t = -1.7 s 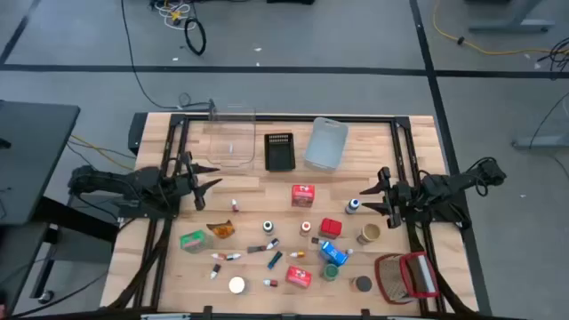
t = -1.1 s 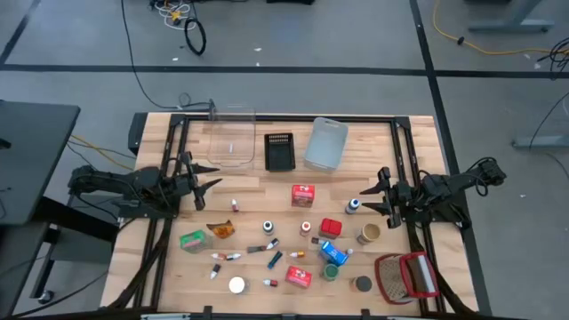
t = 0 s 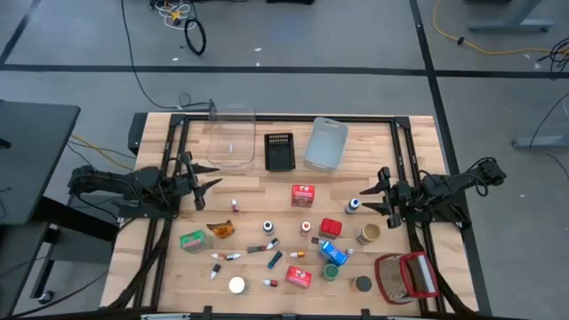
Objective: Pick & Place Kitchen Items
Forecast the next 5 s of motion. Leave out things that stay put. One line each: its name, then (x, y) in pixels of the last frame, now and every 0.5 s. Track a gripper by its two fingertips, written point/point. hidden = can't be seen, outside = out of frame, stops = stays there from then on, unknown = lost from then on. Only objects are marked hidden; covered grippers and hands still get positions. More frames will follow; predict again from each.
robot's left gripper: (220, 170)/(222, 179) (220, 170)/(222, 179) (220, 170)/(222, 179) (220, 170)/(222, 179) (220, 170)/(222, 179) (220, 171)/(222, 180) (221, 176)/(222, 185) (217, 183)/(215, 191) (225, 183)/(222, 196) (231, 168)/(232, 181) (231, 164)/(233, 177)
robot's right gripper: (361, 204)/(359, 194) (361, 204)/(359, 194) (361, 204)/(359, 194) (361, 204)/(359, 194) (361, 204)/(359, 194) (369, 196)/(367, 186) (374, 188)/(373, 177) (371, 183)/(369, 174) (375, 181)/(371, 172) (331, 193)/(331, 182) (315, 189)/(318, 177)

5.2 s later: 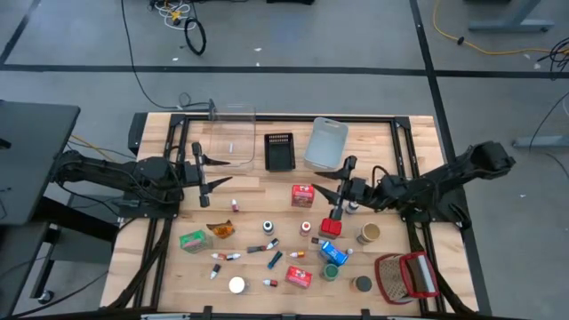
robot's left gripper: (230, 163)/(233, 177) (230, 163)/(233, 177) (232, 170)/(233, 183) (240, 183)/(238, 196) (246, 185)/(244, 197) (240, 190)/(239, 201) (227, 199)/(226, 209) (225, 216)/(224, 225) stops
robot's right gripper: (311, 183)/(314, 172) (300, 186)/(302, 175) (297, 178)/(299, 167) (284, 175)/(286, 164) stops

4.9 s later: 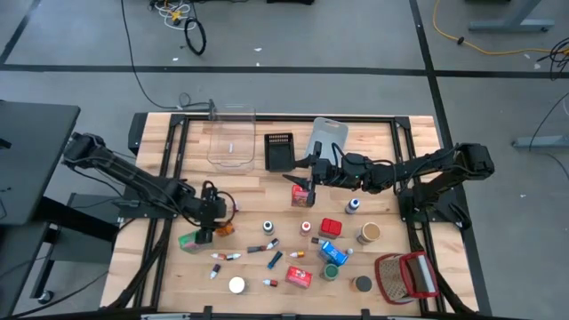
orange snack packet: (221, 229) (223, 226) (228, 222) (232, 206) (233, 178) (232, 148) (228, 126) (228, 121) (225, 118) stops
robot's left gripper: (223, 217)/(222, 227) (222, 222)/(222, 223) (229, 220)/(229, 220) (230, 206)/(230, 207) (232, 180)/(232, 180) (227, 142)/(227, 142) (229, 123)/(229, 123) (228, 122)/(228, 122) (223, 118)/(224, 120) (216, 104)/(219, 109) (225, 105)/(227, 111)
robot's right gripper: (283, 175)/(284, 165) (283, 175)/(284, 164) (283, 175)/(284, 164) (283, 175)/(284, 164) (283, 175)/(284, 164) (283, 175)/(284, 164) (283, 175)/(284, 164) (283, 175)/(284, 164) (283, 178)/(285, 168) (284, 180)/(285, 171) (284, 186)/(285, 177)

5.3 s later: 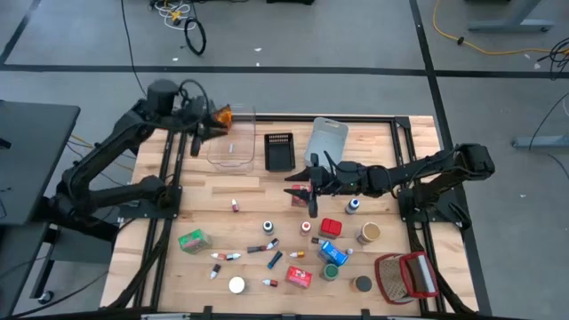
jar with white lid: (237, 285) (237, 285) (237, 285) (237, 285) (237, 285) (237, 285) (237, 285) (238, 284) (243, 279) (247, 248) (243, 196)
robot's left gripper: (228, 129)/(228, 135) (237, 171)/(236, 176) (230, 216)/(225, 220) (243, 239)/(237, 246) (248, 272)/(237, 284) (247, 282)/(235, 297) (247, 280)/(235, 295) (248, 281)/(236, 296) (251, 278)/(242, 291) (259, 242)/(255, 257) (248, 182)/(249, 197)

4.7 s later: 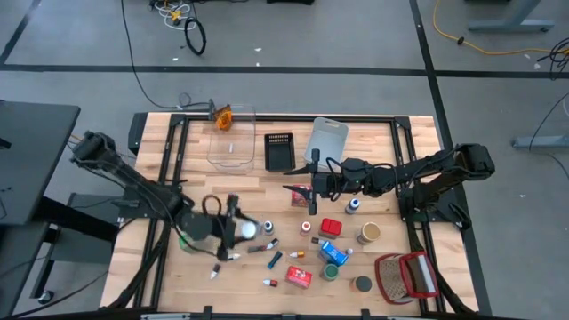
jar with white lid: (249, 230) (239, 173) (238, 141) (239, 123) stops
robot's left gripper: (257, 220)/(255, 235) (243, 160)/(247, 173) (237, 123)/(245, 132) (240, 113)/(249, 118) (235, 112)/(246, 117) (235, 107)/(249, 115) (237, 100)/(250, 110) (237, 134)/(242, 150) (246, 165)/(246, 182) (246, 172)/(245, 190) (247, 171)/(246, 189)
robot's right gripper: (283, 186)/(283, 175) (283, 185)/(283, 174) (283, 185)/(283, 174) (283, 185)/(283, 174) (283, 185)/(283, 174) (283, 185)/(283, 174) (283, 192)/(283, 175) (284, 196)/(283, 180) (286, 210)/(284, 195) (288, 220)/(286, 205) (295, 219)/(293, 202)

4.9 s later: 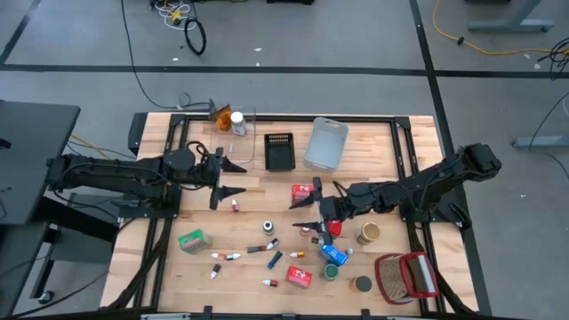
jar with tan lid: (368, 234) (368, 234) (368, 234) (368, 234) (368, 234) (368, 234) (369, 235) (372, 239) (377, 245) (367, 230) (340, 195)
robot's left gripper: (247, 171)/(246, 189) (247, 169)/(246, 188) (245, 151)/(248, 171) (243, 148)/(248, 167) (244, 148)/(248, 167) (245, 153)/(248, 172) stops
robot's right gripper: (292, 222)/(290, 206) (307, 220)/(304, 200) (335, 230)/(336, 215) (351, 239)/(354, 224) (361, 242)/(366, 223) (364, 239)/(372, 221) (369, 243)/(380, 227) (369, 250)/(379, 238) (374, 250)/(385, 238) (362, 236)/(371, 224) (339, 200)/(348, 186)

